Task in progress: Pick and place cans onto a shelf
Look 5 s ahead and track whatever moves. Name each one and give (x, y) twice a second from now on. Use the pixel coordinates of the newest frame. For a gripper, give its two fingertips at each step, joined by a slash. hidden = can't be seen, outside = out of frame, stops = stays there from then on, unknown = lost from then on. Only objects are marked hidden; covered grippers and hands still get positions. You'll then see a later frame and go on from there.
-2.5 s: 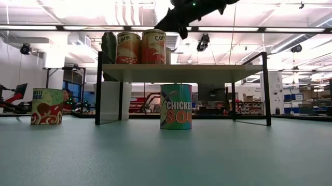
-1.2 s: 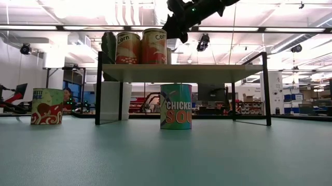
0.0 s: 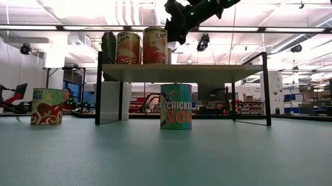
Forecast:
robot's right gripper: (156, 43)/(156, 43) (156, 41)/(156, 41) (160, 45)/(160, 45) (158, 40)/(158, 40) (177, 50)/(177, 50) (176, 59)/(176, 59) (172, 58)/(172, 58) (174, 56)/(174, 56) (174, 54)/(174, 54) (170, 50)/(170, 50) (173, 48)/(173, 48)

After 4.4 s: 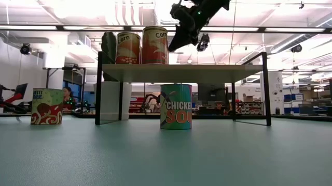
robot's left gripper: outside outside outside outside (130, 22)/(130, 22) (130, 34)/(130, 34) (130, 40)/(130, 40) (130, 40)/(130, 40) (129, 37)/(129, 37) (129, 37)/(129, 37) (132, 17)/(132, 17)
robot's right gripper: (170, 51)/(170, 51) (171, 49)/(171, 49) (183, 43)/(183, 43) (197, 29)/(197, 29) (203, 33)/(203, 33) stops

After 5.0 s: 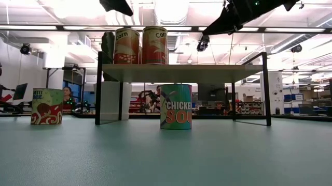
robot's left gripper: (132, 17)/(132, 17) (133, 22)/(133, 22) (138, 42)/(138, 42) (137, 46)/(137, 46) (136, 48)/(136, 48) (137, 45)/(137, 45) (138, 50)/(138, 50) (135, 48)/(135, 48) (135, 46)/(135, 46) (138, 31)/(138, 31) outside

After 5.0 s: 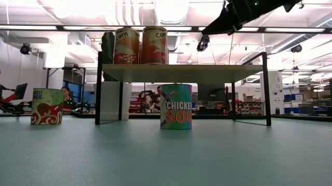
robot's right gripper: (202, 33)/(202, 33) (199, 25)/(199, 25) (186, 39)/(186, 39) (171, 54)/(171, 54) (172, 55)/(172, 55) (170, 53)/(170, 53) (169, 51)/(169, 51) (169, 51)/(169, 51) (169, 50)/(169, 50) (175, 47)/(175, 47) (174, 64)/(174, 64)

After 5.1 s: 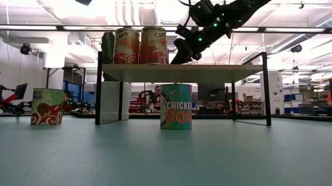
robot's right gripper: (172, 65)/(172, 65) (171, 65)/(171, 65) (169, 65)/(169, 65) (173, 56)/(173, 56) (180, 13)/(180, 13) (187, 15)/(187, 15) (202, 27)/(202, 27) (215, 54)/(215, 54) (206, 87)/(207, 87) (194, 95)/(203, 93) (181, 110)/(197, 105)

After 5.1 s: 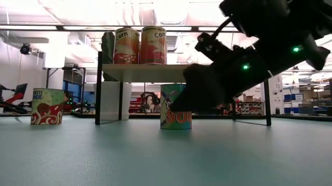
chicken soup can: (176, 106) (171, 98) (181, 58) (193, 32) (189, 50) (186, 54) stops
robot's left gripper: outside outside outside outside outside outside outside outside outside (41, 67)/(41, 67) (44, 70)/(44, 70)
robot's right gripper: (177, 109)/(194, 104) (175, 105)/(187, 103) (172, 41)/(181, 50) (194, 26)/(202, 32) (187, 48)/(195, 50) (184, 56)/(192, 57) (184, 58)/(193, 59) (184, 46)/(196, 49) (197, 3)/(203, 11) outside outside

